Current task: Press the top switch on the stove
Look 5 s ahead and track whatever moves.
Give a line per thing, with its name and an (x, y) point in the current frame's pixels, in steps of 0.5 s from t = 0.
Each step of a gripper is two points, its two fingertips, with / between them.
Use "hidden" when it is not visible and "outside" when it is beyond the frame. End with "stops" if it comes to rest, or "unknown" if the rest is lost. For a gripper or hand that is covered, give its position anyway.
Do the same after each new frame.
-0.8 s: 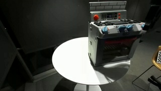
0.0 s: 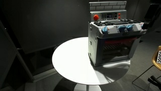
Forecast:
black robot gripper: (143, 29)/(149, 27) (135, 17)/(141, 16) (128, 7)/(133, 7) (123, 6)/(129, 6) (120, 9)/(126, 9) (117, 13)/(123, 12) (116, 13)/(122, 13) (115, 13)/(121, 13) (115, 12)/(120, 14) (116, 13)/(121, 14) (125, 11)/(131, 11)

